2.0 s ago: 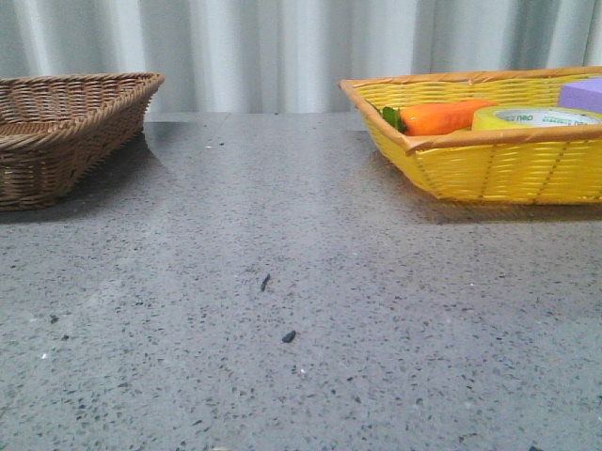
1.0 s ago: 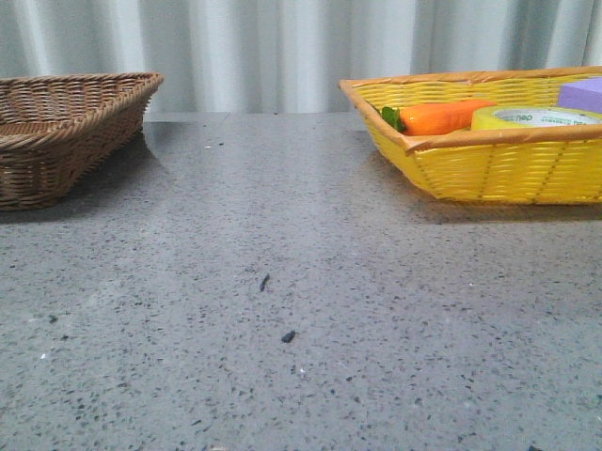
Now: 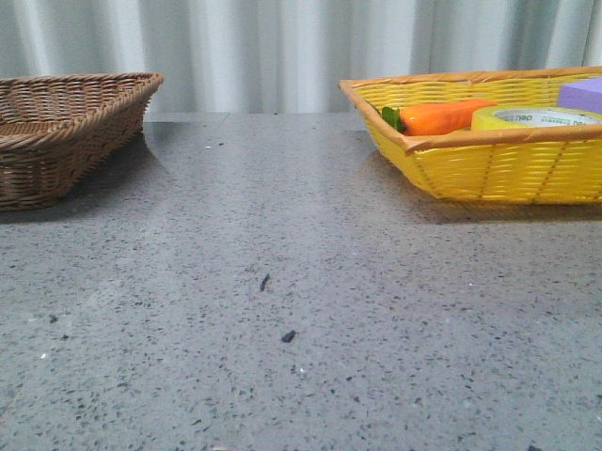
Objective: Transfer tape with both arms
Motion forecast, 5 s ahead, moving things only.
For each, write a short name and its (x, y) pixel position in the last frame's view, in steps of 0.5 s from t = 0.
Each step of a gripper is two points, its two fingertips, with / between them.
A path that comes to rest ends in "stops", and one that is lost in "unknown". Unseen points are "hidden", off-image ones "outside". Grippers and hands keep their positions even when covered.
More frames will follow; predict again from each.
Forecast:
yellow tape roll: (538, 141) (538, 141) (538, 141) (538, 141) (538, 141) (538, 141) (540, 110) (483, 110) (387, 136) (291, 163) (285, 173)
right black gripper: outside outside outside outside outside (470, 94)/(535, 104) (475, 88)/(518, 94) outside outside outside outside

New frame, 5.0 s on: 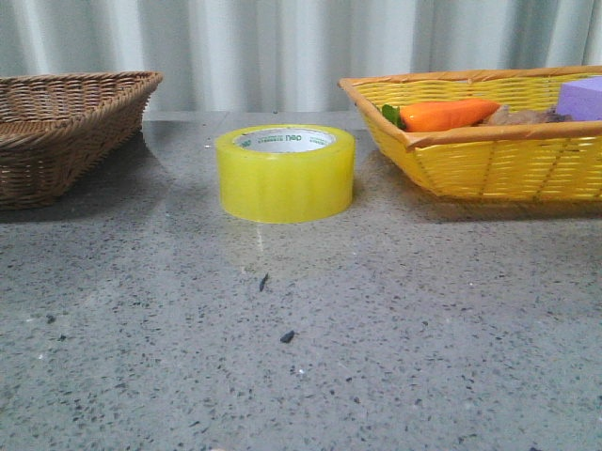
yellow tape roll: (285, 173) (285, 173) (285, 173) (178, 116) (70, 59) (5, 59) (4, 128) stops
left black gripper: outside (192, 53)/(238, 32) (219, 149)/(271, 147) outside outside outside outside outside outside outside outside

